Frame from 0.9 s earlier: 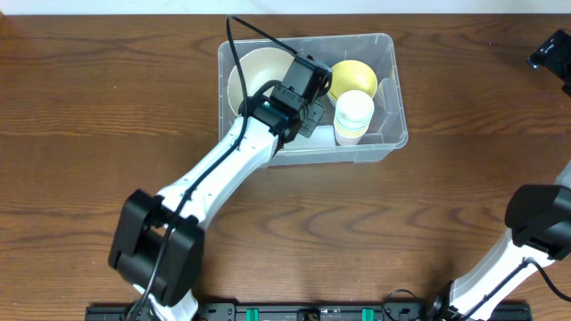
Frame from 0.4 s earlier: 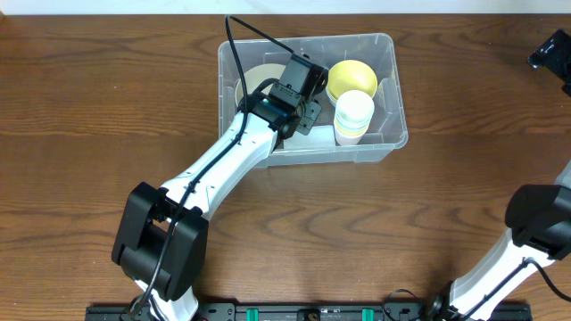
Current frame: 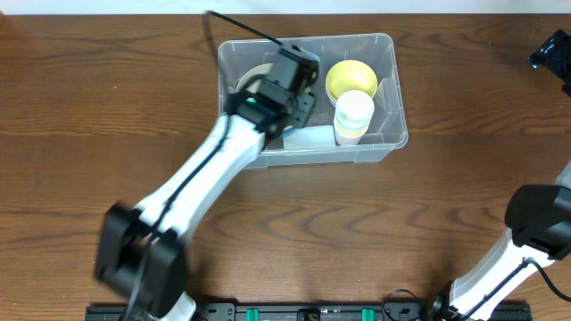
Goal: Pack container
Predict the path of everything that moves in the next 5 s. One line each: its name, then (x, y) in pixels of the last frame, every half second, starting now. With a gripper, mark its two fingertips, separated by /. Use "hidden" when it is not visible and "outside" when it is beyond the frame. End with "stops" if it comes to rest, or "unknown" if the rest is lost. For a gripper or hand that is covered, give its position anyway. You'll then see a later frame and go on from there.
robot's left gripper: (286, 83)/(312, 97) (221, 61)/(280, 85) (180, 87)/(245, 112) (129, 191)/(191, 209) (121, 183)/(185, 190) (138, 168)/(190, 167) (154, 179)/(199, 176) stops
robot's right gripper: (536, 68)/outside (536, 68)/outside (536, 68)/outside (536, 68)/outside (536, 68)/outside (536, 68)/outside (536, 68)/outside (536, 68)/outside (535, 68)/outside (405, 56)/(454, 73) (341, 43)/(396, 45)

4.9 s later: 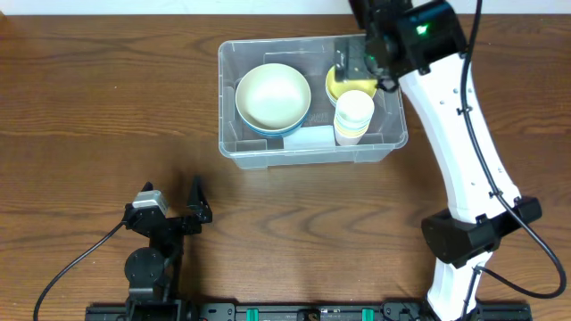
robot's right gripper: (348, 62)/(403, 62) outside (441, 66)/(491, 74) (440, 155)/(490, 158) (418, 173)/(469, 167) (408, 182)/(456, 175) stops

